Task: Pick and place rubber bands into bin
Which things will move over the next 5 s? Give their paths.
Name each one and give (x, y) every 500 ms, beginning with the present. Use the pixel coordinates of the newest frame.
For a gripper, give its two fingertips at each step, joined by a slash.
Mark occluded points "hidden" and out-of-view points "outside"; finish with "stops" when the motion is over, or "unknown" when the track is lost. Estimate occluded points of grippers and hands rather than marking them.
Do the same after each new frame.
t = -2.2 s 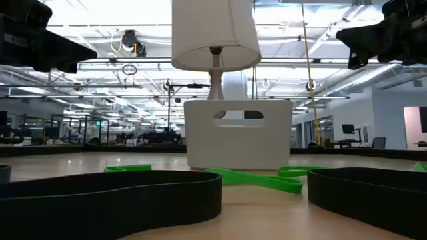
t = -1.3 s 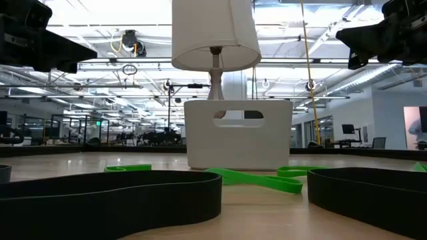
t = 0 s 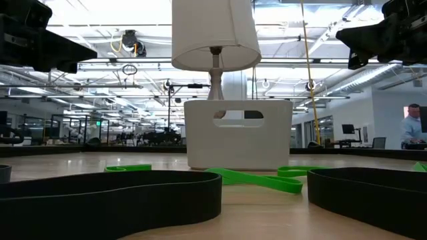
dark grey rubber band: (1, 175) (1, 175) (1, 175) (1, 175) (1, 175) (1, 175) (1, 175) (1, 175) (1, 175) (1, 175) (12, 126)
robot's left gripper: (95, 56)/(94, 56) (95, 56)/(94, 56) (95, 56)/(94, 56) (95, 56)/(94, 56) (95, 54)/(94, 54) (97, 32)/(95, 30) (86, 45)/(85, 45) (42, 98)/(35, 96) (11, 152)/outside outside (24, 117)/(23, 117)
robot's right gripper: (341, 35)/(341, 35) (341, 35)/(341, 35) (340, 35)/(340, 35) (340, 35)/(340, 35) (340, 35)/(340, 35) (341, 35)/(340, 35) (340, 35)/(340, 35) (340, 35)/(340, 35) (333, 40)/(332, 41) stops

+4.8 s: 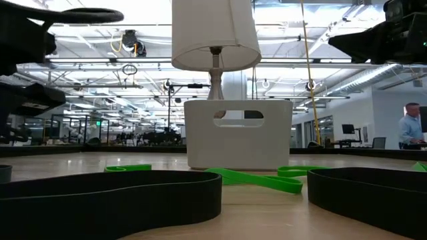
dark grey rubber band: (1, 175) (44, 98) (106, 94) (161, 102) (215, 110) hidden hidden hidden hidden hidden hidden
robot's left gripper: outside (84, 52)/(84, 52) (154, 42)/(154, 42) (219, 64)/(219, 64) (240, 101)/(241, 102) (235, 95)/(237, 98) (209, 34)/(205, 30) (187, 47)/(187, 47) (147, 47)/(146, 47) (112, 30)/(112, 30) (107, 31)/(107, 31)
robot's right gripper: (333, 40)/(332, 41) (333, 40)/(332, 41) (333, 40)/(332, 41) (333, 40)/(332, 41) (333, 41)/(332, 41) (333, 41)/(332, 41) (331, 44)/(330, 44) (330, 45)/(330, 45) (327, 50)/(326, 50) stops

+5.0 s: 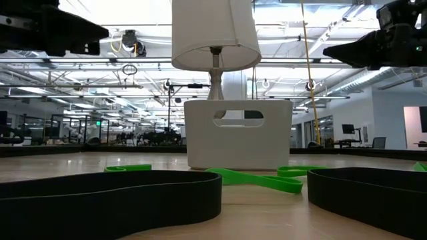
dark rubber band: hidden hidden hidden hidden hidden hidden hidden hidden (341, 75) (313, 83) (277, 93)
robot's left gripper: (107, 31)/(107, 31) (121, 22)/(119, 21) (121, 35)/(118, 33) stops
robot's right gripper: (327, 50)/(326, 50) (339, 46)/(338, 46) (378, 18)/(356, 27) outside/(420, 70) outside outside outside outside (340, 61)/(340, 61) (304, 49)/(304, 49) (253, 69)/(253, 69)

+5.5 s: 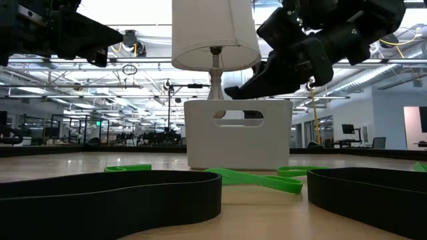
wide black rubber band: (100, 204) (100, 204) (100, 204) (100, 204) (100, 204) (100, 204) (100, 204) (100, 204) (100, 204) (100, 204) (108, 163)
robot's left gripper: (122, 36)/(119, 34) (122, 36)/(119, 34) (120, 49)/(117, 47) (124, 54)/(121, 53) (125, 68)/(122, 68) (119, 78)/(117, 77) (163, 21)/(163, 21) (148, 22)/(145, 13) (117, 123)/(97, 90) (117, 191)/(111, 191) (107, 204)/(105, 204)
robot's right gripper: (245, 95)/(243, 95) (243, 89)/(238, 89) (284, 26)/(282, 27) (316, 41)/(316, 41) (332, 43)/(332, 43) (332, 43)/(332, 43) (332, 45)/(332, 45) (333, 50)/(333, 50) stops

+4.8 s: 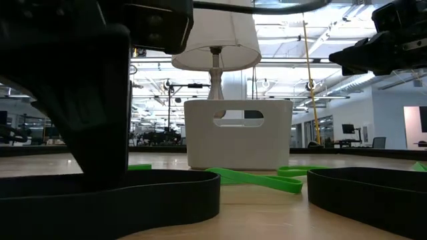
wide black rubber band: (99, 203) (122, 103) (131, 36) (122, 73) (174, 66) (219, 75) (239, 93) hidden hidden hidden hidden
robot's left gripper: (114, 199)/(109, 201) (135, 111)/(134, 110) (138, 18)/(138, 18) (124, 60)/(124, 60) (183, 28)/(183, 28) (247, 54)/(247, 54) (245, 67)/(248, 64) (225, 36)/(228, 34) (162, 7)/(162, 7) (135, 60)/(135, 60) (133, 63)/(133, 63)

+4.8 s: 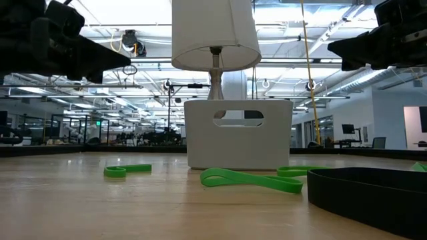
wide black rubber band: (378, 199) (378, 199) (378, 199) (378, 199) (378, 199) (378, 199) (373, 196) (365, 190) (361, 186) (369, 161) (392, 61)
robot's left gripper: (130, 60)/(130, 60) (123, 16)/(123, 15) (90, 14)/(89, 14) outside (108, 3)/(107, 1) (108, 13)/(106, 12) (108, 14)/(106, 12) (108, 15)/(106, 13) (108, 15)/(106, 13) (108, 15)/(106, 14) (107, 18)/(105, 17)
robot's right gripper: (333, 52)/(333, 52) (336, 47)/(336, 47) (347, 37)/(347, 37) (365, 35)/(365, 35) outside/(367, 1) (377, 70)/(336, 73) outside/(385, 132) outside/(388, 179) outside/(395, 174) (400, 173)/(397, 172) (349, 31)/(349, 31)

